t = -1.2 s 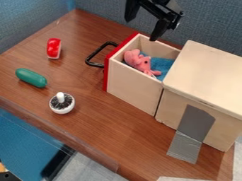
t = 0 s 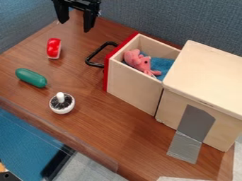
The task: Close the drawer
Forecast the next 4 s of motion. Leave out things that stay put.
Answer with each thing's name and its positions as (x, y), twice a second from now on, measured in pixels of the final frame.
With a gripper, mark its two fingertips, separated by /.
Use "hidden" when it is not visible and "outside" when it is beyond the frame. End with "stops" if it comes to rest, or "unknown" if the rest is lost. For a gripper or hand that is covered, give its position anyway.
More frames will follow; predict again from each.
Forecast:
red-fronted wooden drawer: (141, 73) (141, 73) (141, 73) (144, 75) (153, 79) (171, 87) (185, 91) (195, 95) (201, 98)
black robot gripper: (63, 23)/(86, 32) (74, 40)/(96, 46) (83, 56)/(102, 61) (88, 67)/(99, 70) (98, 73)/(103, 75) (113, 77)/(119, 79) (124, 78)/(130, 80) (132, 83)/(138, 85) (133, 88)/(143, 92)

